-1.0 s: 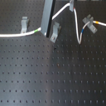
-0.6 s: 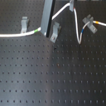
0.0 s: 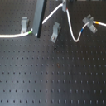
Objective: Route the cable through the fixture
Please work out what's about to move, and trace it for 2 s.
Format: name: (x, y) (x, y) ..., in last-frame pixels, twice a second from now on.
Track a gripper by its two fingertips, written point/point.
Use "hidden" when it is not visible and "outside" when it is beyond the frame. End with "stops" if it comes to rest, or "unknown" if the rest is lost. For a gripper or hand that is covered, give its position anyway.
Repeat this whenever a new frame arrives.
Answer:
white cable with colored bands: (58, 24) (55, 24) (53, 24) (53, 25) (53, 25)
robot gripper: (64, 12)/(66, 9) (58, 14)/(59, 11) (53, 16)/(54, 13) (52, 17)/(54, 14) (52, 19)/(53, 15)

